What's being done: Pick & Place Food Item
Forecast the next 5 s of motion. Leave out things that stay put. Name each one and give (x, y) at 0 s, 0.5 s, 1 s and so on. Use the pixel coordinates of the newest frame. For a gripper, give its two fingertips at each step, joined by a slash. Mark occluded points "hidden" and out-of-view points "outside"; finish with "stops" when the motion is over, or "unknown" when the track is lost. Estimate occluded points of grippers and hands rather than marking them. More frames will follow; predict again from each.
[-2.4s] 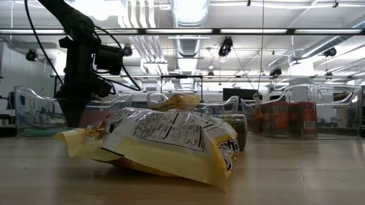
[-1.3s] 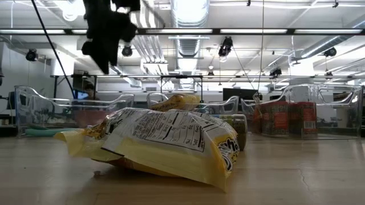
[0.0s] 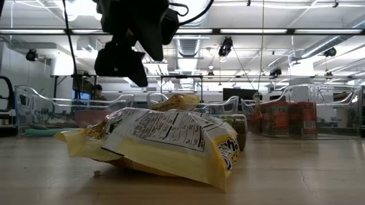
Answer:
yellow ramen packet: (155, 145) (155, 145) (155, 145) (159, 146) (154, 142) (137, 124) (139, 54) (153, 53) (167, 60) (171, 69) (181, 83)
robot's left gripper: (144, 82)/(157, 56) (139, 109)/(151, 90) (139, 126)/(161, 101) (147, 136)/(169, 111) (153, 128)/(155, 125) (145, 91)/(145, 91) (133, 35)/(133, 34) (148, 40)/(148, 40) (160, 46)/(160, 46) (160, 54)/(160, 54) (170, 71)/(170, 71)

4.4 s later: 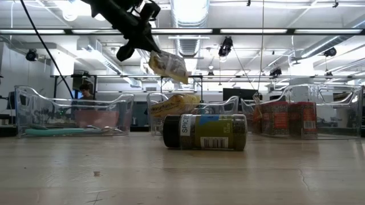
yellow ramen packet: (169, 66) (181, 81) (179, 87) (178, 93) (176, 99) stops
robot's left gripper: (160, 52)/(160, 52) (170, 67)/(170, 67) (165, 89)/(165, 89) (157, 94)/(157, 94) (154, 96)/(155, 95) (154, 96)/(156, 95) (151, 98)/(163, 90) (157, 83)/(169, 73) (154, 53)/(164, 37) (133, 19)/outside (107, 35)/(111, 8)
robot's right gripper: outside outside outside outside outside outside outside outside outside/(246, 7) (218, 1)/(218, 22) (181, 30)/(191, 57)

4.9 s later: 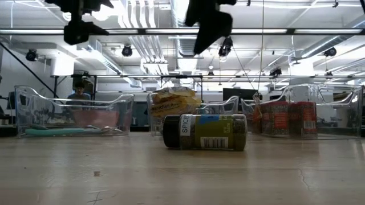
green-labelled spice jar with black cap: (205, 132) (205, 132) (205, 132) (206, 132) (201, 118) (186, 83) (193, 1) hidden hidden hidden hidden
robot's left gripper: (109, 35)/(114, 9) (101, 21)/outside (92, 16)/outside (88, 18)/outside (88, 18)/outside (88, 19)/outside outside outside outside outside outside
robot's right gripper: (193, 25)/(199, 51) (162, 71)/(177, 84) (163, 100)/(174, 104) (173, 131)/(182, 130) (179, 146)/(187, 142) (163, 127)/(172, 126) outside/(173, 5) outside outside outside outside

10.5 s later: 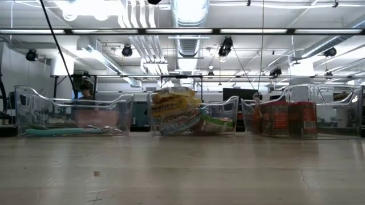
green-labelled spice jar with black cap: hidden hidden hidden (296, 22) (302, 60) (301, 83) (302, 99) (302, 112) (299, 112) (296, 112) (296, 113)
robot's right gripper: outside outside outside outside/(308, 9) (290, 44)/(300, 50) (294, 72)/(304, 76) (293, 90)/(304, 93) (293, 97)/(305, 100) (295, 102)/(306, 104) (283, 97)/(296, 100) (283, 85)/(296, 89)

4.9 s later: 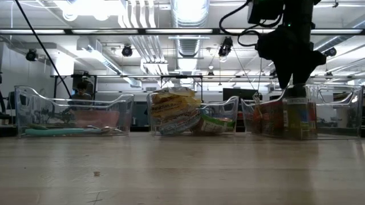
robot's left gripper: outside outside outside outside outside (125, 4)/outside (120, 41)/(119, 20) (112, 63)/(108, 44) (105, 71)/(99, 53) (96, 73)/(86, 55) (90, 65)/(71, 43)
robot's right gripper: (283, 89)/(295, 93) (278, 55)/(291, 65) (284, 55)/(297, 65) outside/(267, 16) outside outside outside outside outside outside/(311, 14) outside/(309, 17)

